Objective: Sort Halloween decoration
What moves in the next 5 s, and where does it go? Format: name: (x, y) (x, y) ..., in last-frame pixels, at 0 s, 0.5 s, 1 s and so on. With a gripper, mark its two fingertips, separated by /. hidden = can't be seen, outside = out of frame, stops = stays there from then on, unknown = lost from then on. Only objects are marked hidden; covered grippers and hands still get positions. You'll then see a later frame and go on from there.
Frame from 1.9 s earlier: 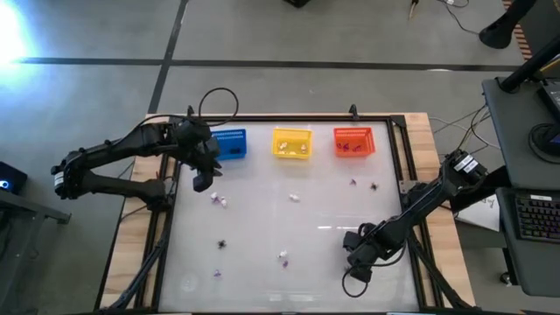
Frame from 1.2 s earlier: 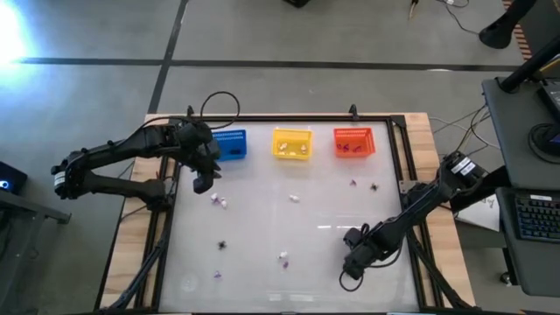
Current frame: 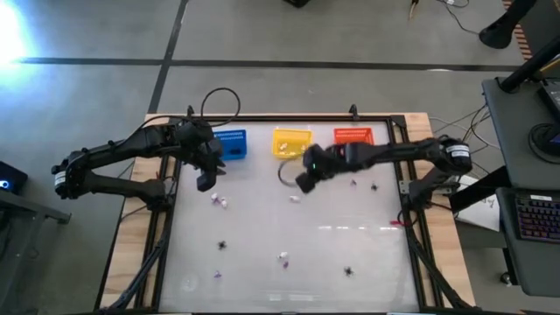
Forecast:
robot's left gripper: (224, 167)/(225, 173) (221, 164)/(222, 170) (212, 165)/(215, 170) (211, 168)/(214, 173) (216, 176)/(220, 180) (210, 189)/(217, 191) (220, 196)/(226, 196) (218, 204)/(225, 205) (221, 205)/(227, 207) (221, 203)/(225, 204) (229, 200)/(229, 200)
robot's right gripper: (308, 176)/(308, 175) (304, 150)/(305, 150) (295, 142)/(297, 140) (298, 141)/(301, 136) (304, 144)/(308, 139) (315, 151)/(319, 146) (317, 155)/(322, 151) (316, 164)/(321, 160) stops

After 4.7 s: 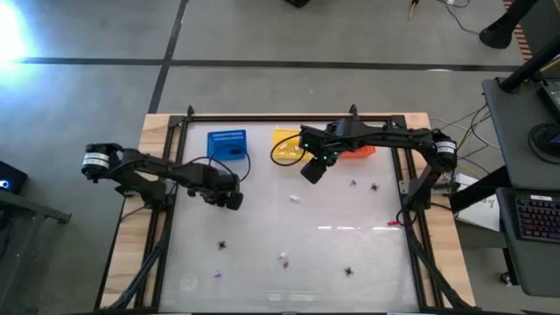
robot's left gripper: (222, 203)/(223, 204) (237, 191)/(237, 191) (248, 156)/(249, 156) (261, 143)/(261, 143) (276, 136)/(276, 136) (278, 135)/(280, 139) (255, 144)/(257, 149) (235, 152)/(237, 156) (216, 168)/(217, 173) stops
robot's right gripper: (315, 169)/(320, 164) (317, 165)/(321, 160) (319, 154)/(323, 149) (320, 144)/(325, 139) (323, 140)/(328, 136) (324, 138)/(329, 134) (322, 148)/(326, 144) (317, 171)/(320, 165) (305, 187)/(308, 182) (295, 198)/(298, 192) (295, 202)/(297, 197)

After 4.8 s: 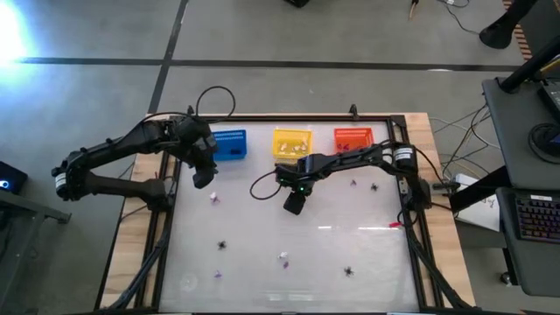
robot's left gripper: (216, 168)/(217, 172) (216, 167)/(218, 172) (218, 166)/(219, 171) (218, 166)/(220, 171) (218, 167)/(220, 171) (220, 168)/(222, 173) (219, 173)/(221, 177) (215, 178)/(218, 181) (212, 197)/(214, 202) (208, 224)/(209, 230) (213, 233)/(215, 240)
robot's right gripper: (295, 201)/(298, 196) (296, 201)/(296, 200) (292, 194)/(292, 194) (290, 158)/(291, 158) (300, 138)/(300, 137) (300, 140)/(300, 140) (299, 141)/(301, 139) (300, 143)/(303, 139) (305, 143)/(308, 139) (310, 131)/(314, 129) (319, 139)/(323, 137)

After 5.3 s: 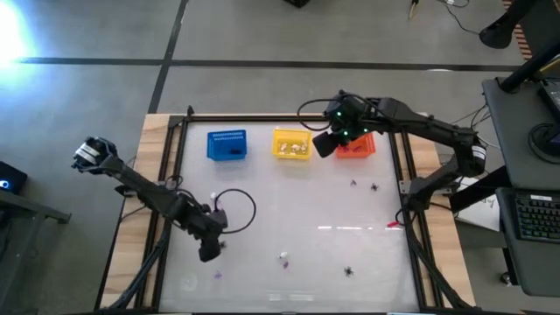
black toy spider: (221, 244) hidden hidden hidden hidden hidden hidden hidden hidden hidden (225, 148)
robot's left gripper: (216, 238)/(218, 245) (221, 242)/(223, 249) (220, 242)/(221, 246) (221, 245)/(221, 245) (224, 236)/(224, 236) (223, 200)/(223, 200) (221, 168)/(221, 168) (218, 150)/(218, 150) (225, 143)/(226, 145) (220, 134)/(224, 139) (212, 137)/(215, 141)
robot's right gripper: (319, 146)/(323, 143) (317, 149)/(322, 147) (317, 154)/(321, 151) (317, 154)/(321, 151) (317, 154)/(321, 151) (319, 154)/(323, 152) (320, 153)/(323, 150) (324, 153)/(327, 149) (325, 153)/(327, 148) (333, 156)/(336, 152) (339, 162)/(345, 159)

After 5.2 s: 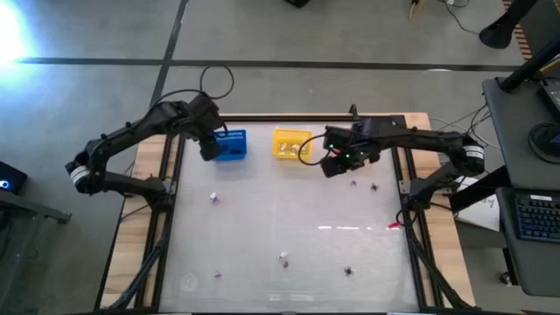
robot's right gripper: (339, 170)/(344, 168) (344, 169)/(350, 169) (350, 178)/(358, 179) (350, 179)/(357, 181) (353, 181)/(357, 182) (354, 182)/(354, 183) (349, 182)/(349, 182) (342, 155)/(342, 155) (352, 139)/(352, 139) (358, 133)/(359, 133) (358, 134)/(363, 133)

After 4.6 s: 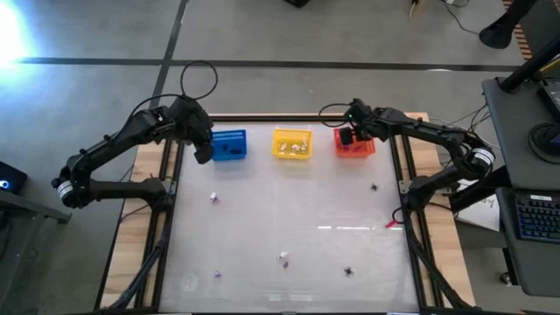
robot's left gripper: (210, 136)/(213, 141) (210, 136)/(213, 141) (205, 166)/(208, 171) (205, 190)/(209, 194) (206, 193)/(211, 196) (208, 195)/(213, 198) (209, 197)/(213, 200) (218, 193)/(218, 193) (249, 164)/(249, 164) (273, 147)/(273, 147) (277, 139)/(278, 140)

